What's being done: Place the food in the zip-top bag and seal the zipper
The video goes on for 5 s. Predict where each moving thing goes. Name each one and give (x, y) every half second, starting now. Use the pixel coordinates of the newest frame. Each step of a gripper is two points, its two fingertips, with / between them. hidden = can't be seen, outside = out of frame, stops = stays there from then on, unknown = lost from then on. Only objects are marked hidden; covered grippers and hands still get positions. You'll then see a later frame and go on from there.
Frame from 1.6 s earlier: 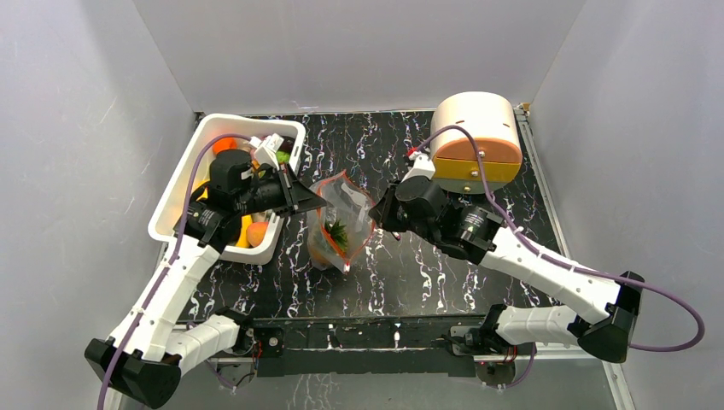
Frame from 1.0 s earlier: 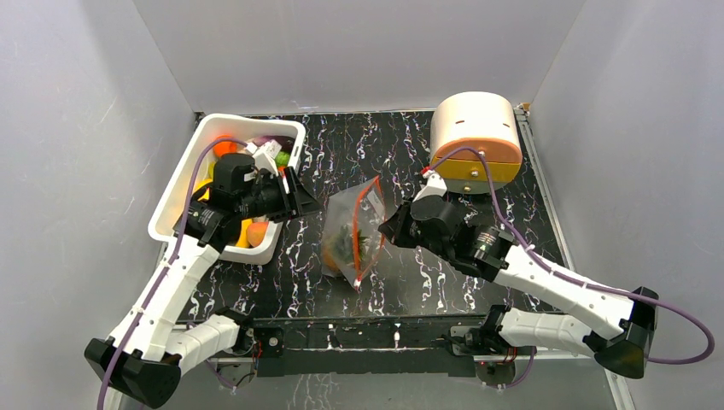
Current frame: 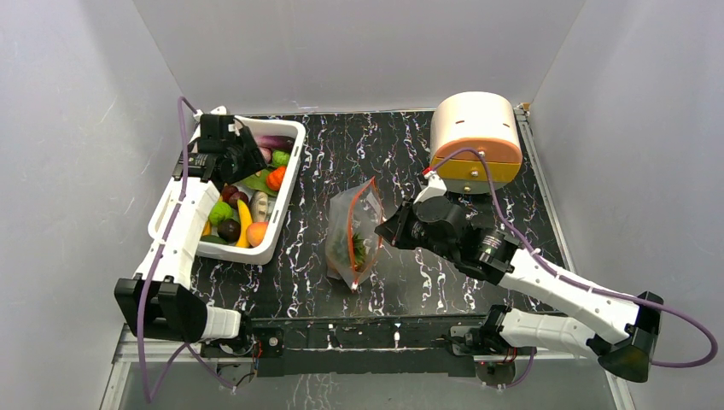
lumpy orange food piece: hidden (248, 171) (245, 173) (240, 175) (235, 178) (236, 182) (237, 184) (238, 187) (240, 190) (250, 180) (296, 185)
robot's left gripper: (248, 172)/(264, 164) (234, 174)/(250, 164) (241, 172)/(258, 161) (244, 174)/(254, 168) (240, 171)/(244, 169) (238, 177)/(241, 175) (238, 178)/(242, 176) (239, 178)/(241, 177) (236, 176)/(237, 175) (241, 181)/(243, 181) (275, 165)/(276, 165)

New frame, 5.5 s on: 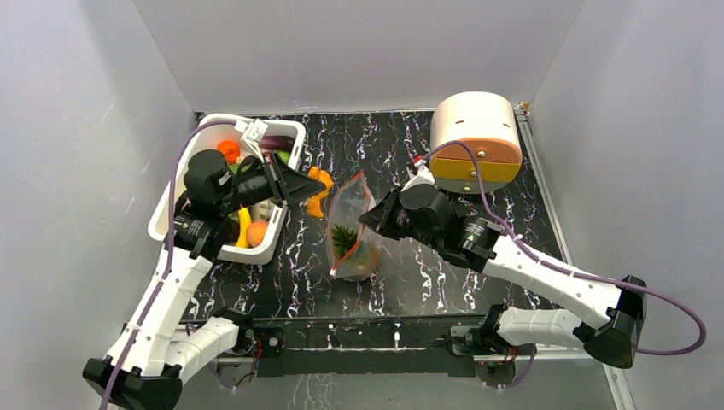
clear zip-top bag with orange zipper: (353, 229) (347, 229) (345, 229) (344, 229) (346, 230) (348, 231) (353, 232) (355, 233) (355, 235) (344, 248) (323, 267)
toy pineapple: (355, 253) (350, 253) (350, 253) (351, 253) (357, 254) (358, 255) (362, 257) (363, 257) (363, 258) (351, 270) (331, 286)
lumpy orange food piece: (318, 191) (345, 211) (351, 220) (365, 238) (374, 248) (375, 249) (382, 250) (384, 251) (383, 252) (364, 257) (329, 262)
robot's left gripper: (324, 185)/(325, 185) (352, 207)/(353, 207) (347, 204)/(359, 205) (327, 189)/(346, 192) (281, 179)/(313, 178) (241, 182)/(263, 175) (234, 202)/(247, 197) (235, 204)/(246, 199) (243, 207)/(246, 205) (236, 197)/(240, 195) (241, 186)/(245, 184)
robot's right gripper: (362, 218)/(362, 218) (357, 217)/(357, 217) (355, 217)/(355, 217) (359, 216)/(359, 216) (364, 218)/(364, 218) (365, 218)/(365, 218) (369, 219)/(369, 219) (371, 218)/(371, 218) (372, 220)/(372, 220) (348, 241)/(348, 241) (349, 237)/(349, 237)

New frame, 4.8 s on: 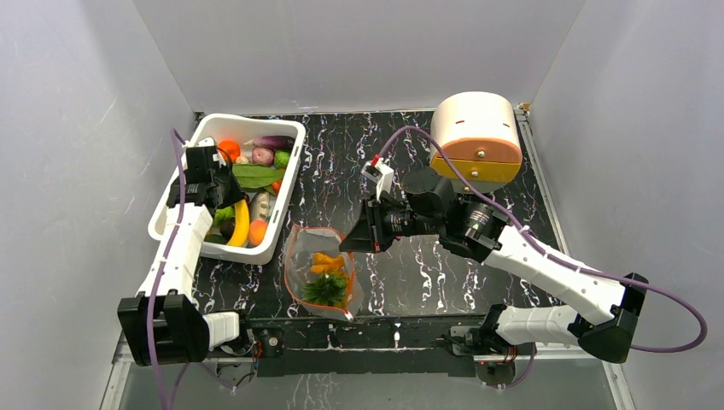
clear zip-top bag with orange zipper: (320, 272) (329, 257) (336, 243) (338, 243) (338, 243) (338, 243) (339, 242) stops
toy pineapple: (328, 290) (337, 277) (344, 265) stops
lumpy orange food piece: (327, 265) (332, 256) (337, 249) (339, 249) (340, 248) stops
yellow banana: (240, 222) (265, 206) (290, 191) (320, 187) (328, 190) (332, 198) (334, 211) (337, 228) stops
robot's left gripper: (238, 196)/(241, 194) (254, 176)/(257, 174) (292, 157)/(294, 157) (315, 155)/(315, 154) (322, 156)/(323, 155) (325, 166)/(327, 165) (334, 185)/(335, 186) (342, 203)/(343, 206) (339, 196)/(345, 213) (322, 198)/(332, 209) (332, 206)/(332, 206)
robot's right gripper: (340, 246)/(340, 246) (354, 232)/(354, 232) (354, 226)/(354, 226) (353, 225)/(353, 225) (353, 222)/(353, 222) stops

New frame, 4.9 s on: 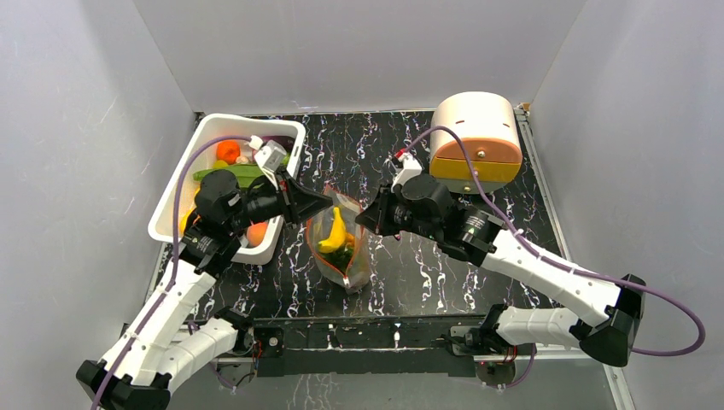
clear zip-top bag with orange zipper: (338, 239) (355, 238) (359, 231) (359, 223) (359, 226) (359, 230) (353, 231) stops
toy pineapple: (344, 262) (356, 263) (357, 255) (355, 246) (354, 248) (353, 252) (345, 251) stops
lumpy orange food piece: (343, 243) hidden hidden (351, 231) (349, 232) (348, 232) (344, 232) (350, 234) stops
yellow banana: (336, 231) (350, 226) (356, 223) (359, 220) (359, 222) (359, 225) (355, 226) (359, 228) stops
robot's left gripper: (333, 202)/(333, 202) (327, 202)/(334, 209) (341, 216)/(350, 222) (355, 209)/(355, 209) (354, 210)/(354, 210) (345, 211)/(345, 211) (337, 215)/(342, 216) (313, 196)/(332, 198) (274, 182)/(297, 179) (235, 190)/(254, 183) (228, 198)/(240, 192)
robot's right gripper: (357, 218)/(357, 218) (363, 226)/(363, 226) (360, 225)/(360, 225) (371, 216)/(371, 216) (384, 215)/(384, 215) (385, 224)/(385, 224) (374, 226)/(374, 226) (370, 227)/(370, 227) stops

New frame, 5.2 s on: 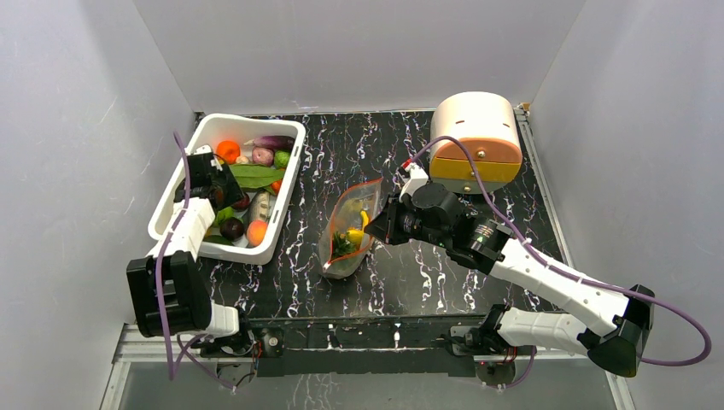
lumpy orange food piece: (352, 238) (352, 238) (353, 239) (360, 246) (370, 253) stops
yellow banana: (361, 229) (361, 229) (361, 231) (365, 236) (374, 242) stops
dark red round fruit: (240, 200) (240, 200) (240, 200) (241, 199) (242, 198) (241, 197) hidden hidden (253, 186) (297, 185) (331, 192)
robot's left gripper: (228, 200)/(239, 195) (231, 204)/(248, 197) (232, 203)/(250, 196) (235, 202)/(247, 198) (229, 195)/(240, 191) (233, 203)/(251, 197) (238, 201)/(249, 198) (229, 198)/(241, 194) (234, 194)/(246, 191) (278, 196)/(289, 197) (313, 189)/(321, 191)

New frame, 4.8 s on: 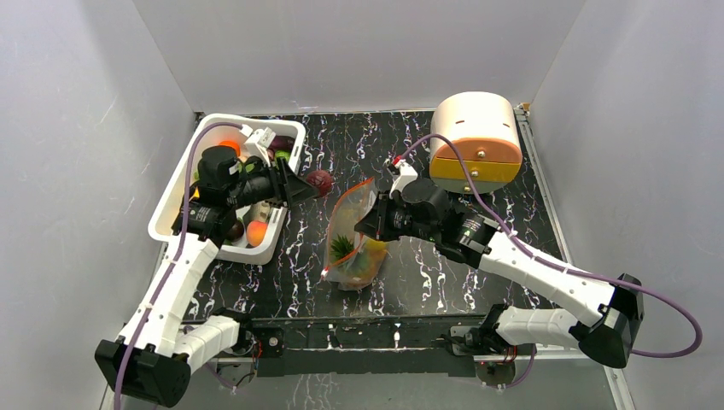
dark red round fruit: (319, 182) (345, 203) (345, 211) (358, 215) (366, 220) (366, 221) (367, 221) (365, 222) stops
robot's left gripper: (311, 190)/(319, 191) (339, 210)/(344, 213) (337, 218)/(344, 220) (332, 211)/(345, 216) (304, 190)/(325, 191) (270, 188)/(296, 183) (249, 197)/(270, 189) (246, 199)/(264, 192) (250, 205)/(268, 199) stops

